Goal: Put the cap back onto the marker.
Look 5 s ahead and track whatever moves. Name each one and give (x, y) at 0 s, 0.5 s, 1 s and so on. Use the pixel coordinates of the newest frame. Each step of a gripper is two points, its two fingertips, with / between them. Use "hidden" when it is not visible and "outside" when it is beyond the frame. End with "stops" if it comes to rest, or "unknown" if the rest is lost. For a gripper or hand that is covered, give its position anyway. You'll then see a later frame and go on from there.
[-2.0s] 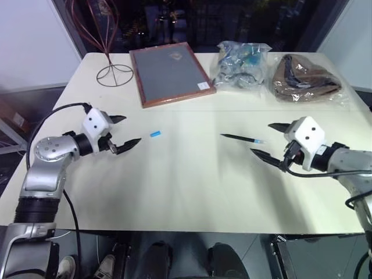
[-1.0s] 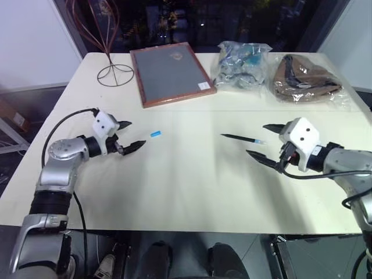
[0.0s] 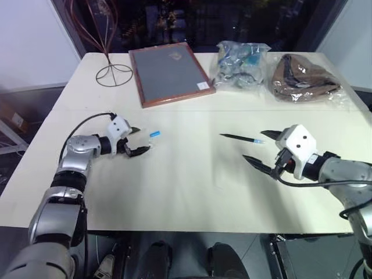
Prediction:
blue marker cap: (155, 134) (156, 134) (157, 134) (155, 134) (161, 135) (167, 136) (165, 141) (163, 141) (163, 139) (163, 136) (168, 139)
black marker: (243, 138) (244, 138) (245, 139) (243, 138) (241, 138) (239, 138) (239, 138) (239, 138) (240, 138) (240, 139) (230, 138)
left gripper: (141, 130)/(151, 147) (144, 126)/(155, 142) (149, 123)/(160, 141) (152, 129)/(157, 137) (159, 132)/(162, 138) (166, 134)/(167, 138) (164, 139)/(165, 143) (162, 140)/(164, 144) (162, 138)/(164, 142) (163, 135)/(164, 139) (167, 138)/(168, 142)
right gripper: (260, 132)/(242, 155) (269, 135)/(245, 156) (273, 137)/(248, 155) (271, 135)/(246, 154) (263, 127)/(242, 147) (255, 119)/(238, 141) (248, 125)/(236, 144) (242, 129)/(234, 145) (240, 134)/(235, 143) (238, 138)/(237, 141) (228, 137)/(227, 141)

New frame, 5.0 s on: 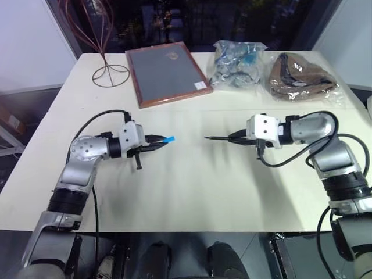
blue marker cap: (168, 139) (176, 135) (179, 136) (178, 139) (179, 140) (180, 141) (179, 143) (179, 144) (181, 145) stops
black marker: (230, 138) (219, 136) (215, 139) (213, 141) (214, 146) (213, 146) (214, 146) (216, 146) (214, 146) (213, 146) (211, 147)
left gripper: (167, 138)/(168, 142) (176, 133)/(176, 138) (178, 134)/(178, 138) (178, 137)/(178, 141) (179, 138)/(179, 142) (179, 139)/(179, 143) (179, 140)/(179, 145) (178, 142)/(178, 147) (180, 142)/(180, 148) stops
right gripper: (228, 137)/(227, 141) (216, 134)/(216, 138) (213, 137)/(212, 141) (211, 138)/(210, 142) (211, 143)/(211, 147) (211, 144)/(210, 148) (213, 144)/(212, 148) (214, 144)/(213, 148) (213, 144)/(212, 148) (212, 144)/(211, 148) (209, 145)/(209, 150)

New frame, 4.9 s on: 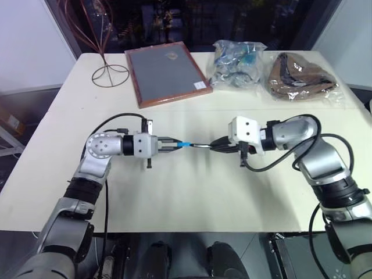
black marker: (212, 146) (209, 151) (208, 152) (207, 152) (206, 152) (206, 150) (205, 151) (206, 150) (205, 150) (207, 148) (208, 148)

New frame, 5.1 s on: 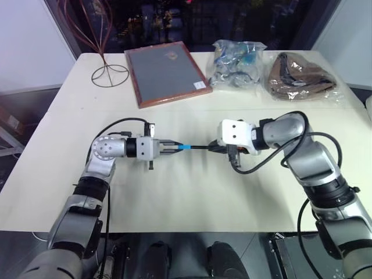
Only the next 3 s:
blue marker cap: (184, 147) (184, 149) (185, 149) (187, 150) (202, 145) (246, 140) (280, 137)
black marker: (208, 148) (206, 149) (208, 149) (210, 149) (223, 146) (261, 149) (289, 152)
left gripper: (183, 144)/(183, 149) (183, 146)/(183, 151) (183, 144)/(183, 157) (184, 140)/(184, 164) (179, 135)/(181, 163) (165, 131)/(176, 152) (156, 128)/(173, 144)
right gripper: (209, 145)/(208, 150) (206, 146)/(206, 151) (207, 146)/(207, 151) (209, 146)/(209, 151) (222, 144)/(222, 148) (260, 146)/(258, 150) (288, 148)/(285, 153)

